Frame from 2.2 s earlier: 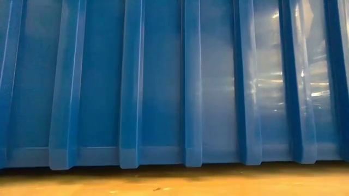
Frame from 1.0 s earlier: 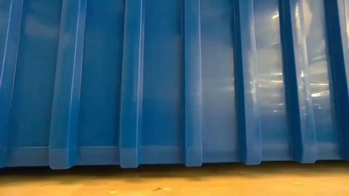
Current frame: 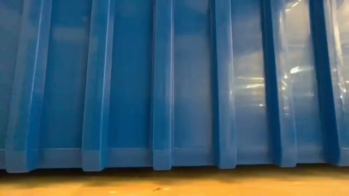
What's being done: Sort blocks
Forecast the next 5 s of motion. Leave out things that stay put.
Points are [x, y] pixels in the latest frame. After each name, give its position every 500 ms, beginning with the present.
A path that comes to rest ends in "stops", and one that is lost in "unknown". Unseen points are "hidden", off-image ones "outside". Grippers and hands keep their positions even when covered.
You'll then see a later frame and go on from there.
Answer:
blue ribbed plastic bin: [173, 83] [173, 84] [174, 84] [174, 85] [174, 85] [174, 85] [174, 85] [174, 85] [174, 85] [174, 90] [174, 91]

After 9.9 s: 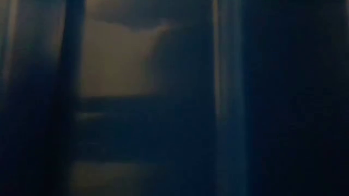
blue ribbed plastic bin: [174, 98] [174, 97] [174, 94] [171, 79] [170, 76] stops

